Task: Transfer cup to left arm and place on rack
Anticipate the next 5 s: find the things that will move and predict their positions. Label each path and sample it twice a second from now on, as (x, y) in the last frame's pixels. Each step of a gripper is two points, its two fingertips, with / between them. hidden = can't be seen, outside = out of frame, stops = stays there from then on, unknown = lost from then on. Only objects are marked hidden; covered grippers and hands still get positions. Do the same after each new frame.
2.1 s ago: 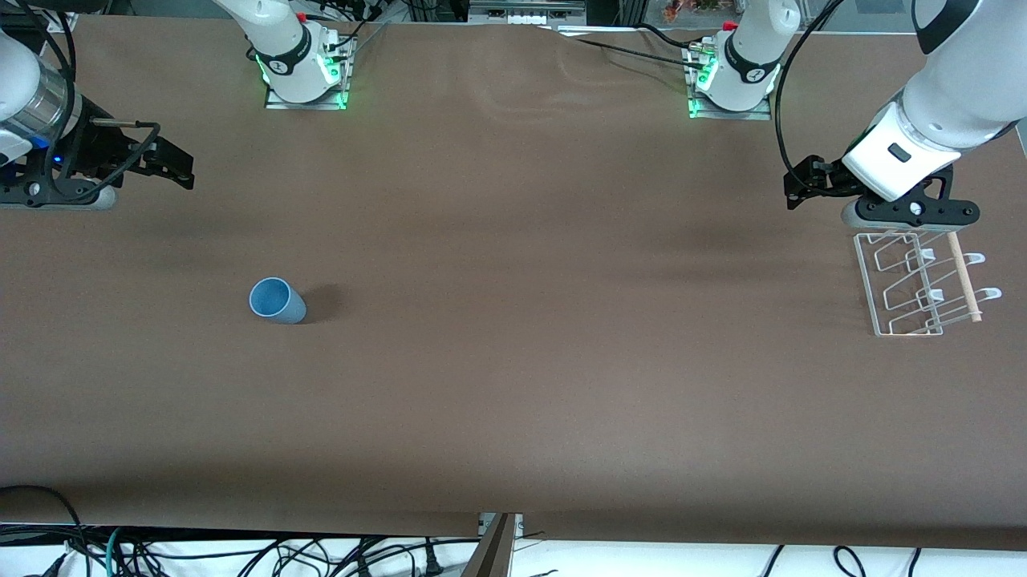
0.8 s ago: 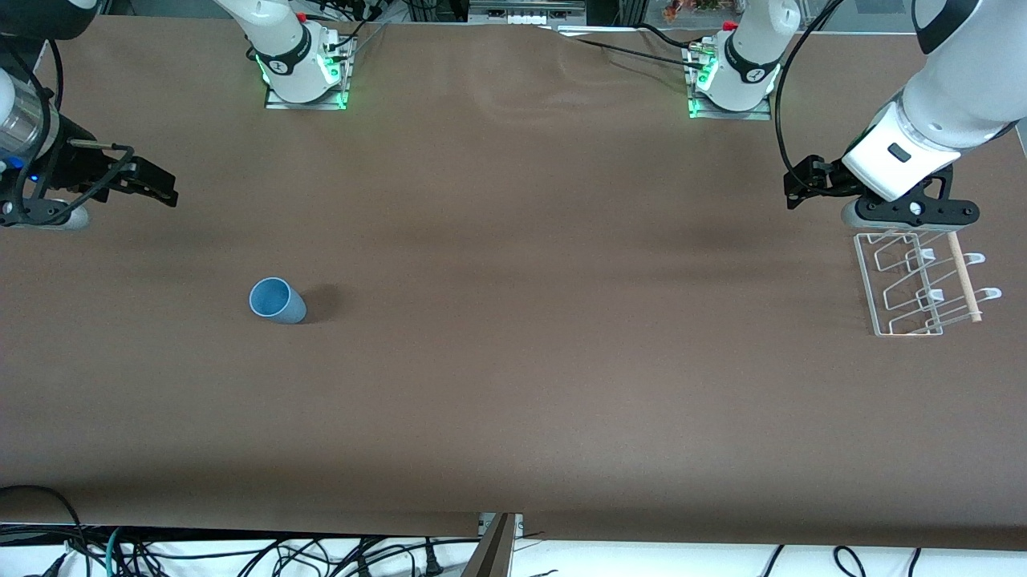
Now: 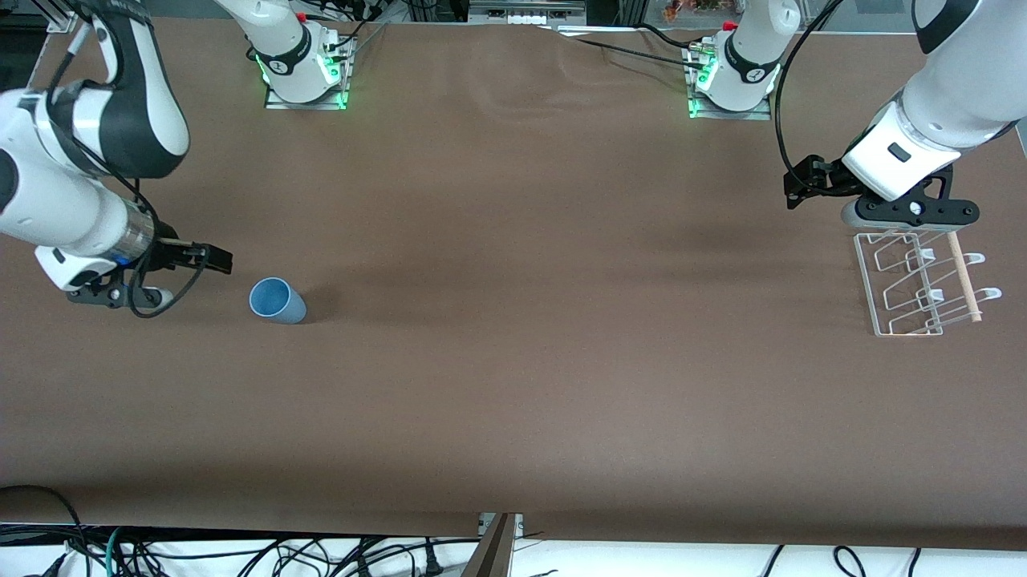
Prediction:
blue cup: (278, 300) (278, 300) (278, 300) (278, 300) (284, 304) (296, 311) (365, 316) (460, 305) (519, 286) (553, 265) (574, 253)
robot's left gripper: (791, 203)/(854, 206) (789, 202)/(852, 206) (789, 201)/(851, 205) (789, 200)/(851, 204) (788, 194)/(850, 198) (784, 189)/(846, 196) (752, 188)/(801, 215) (703, 207)/(736, 246) (671, 229)/(686, 282) (604, 241)/(606, 299) (583, 234)/(579, 287)
robot's right gripper: (174, 263)/(225, 267) (209, 288)/(255, 291) (224, 297)/(267, 299) (233, 299)/(273, 299) (252, 301)/(260, 301) (264, 308)/(267, 308) (339, 319)/(341, 319) (437, 309)/(439, 309) (511, 283)/(513, 283) (539, 259)/(541, 260) (552, 248)/(554, 249)

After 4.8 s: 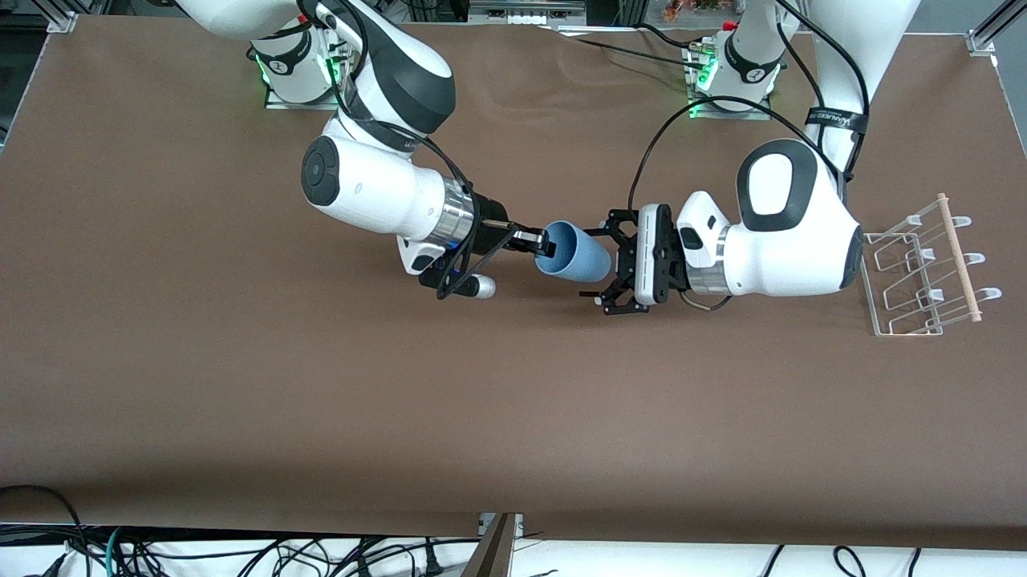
blue cup: (573, 253) (576, 253) (579, 252) (609, 245) (690, 245) (833, 241) (912, 250) (955, 263) (963, 275) (954, 280) (945, 285)
robot's left gripper: (586, 236)/(583, 291) (582, 236)/(577, 279) (584, 237)/(580, 281) (618, 230)/(615, 272) (712, 220)/(718, 261) (824, 213)/(843, 251) (913, 227)/(941, 262) (947, 248)/(975, 282) (964, 260)/(990, 294) (960, 264)/(984, 298) (944, 267)/(966, 301)
robot's right gripper: (549, 250)/(551, 250) (553, 248)/(556, 248) (527, 252)/(551, 257) (385, 263)/(428, 262) (228, 275)/(279, 267) (144, 263)/(207, 259) (85, 223)/(152, 223) (94, 226)/(160, 223) stops

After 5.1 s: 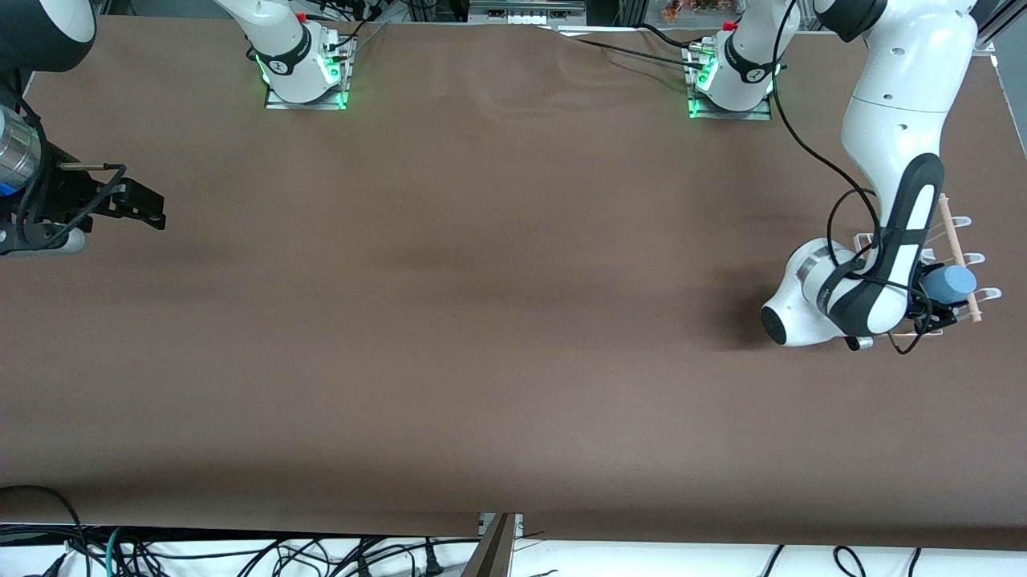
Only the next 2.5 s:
blue cup: (944, 285) (920, 295) (913, 300) stops
robot's left gripper: (941, 268)/(962, 302) (931, 269)/(957, 311) (939, 274)/(973, 314) (856, 273)/(907, 303) (803, 239)/(863, 255) (851, 210)/(915, 221)

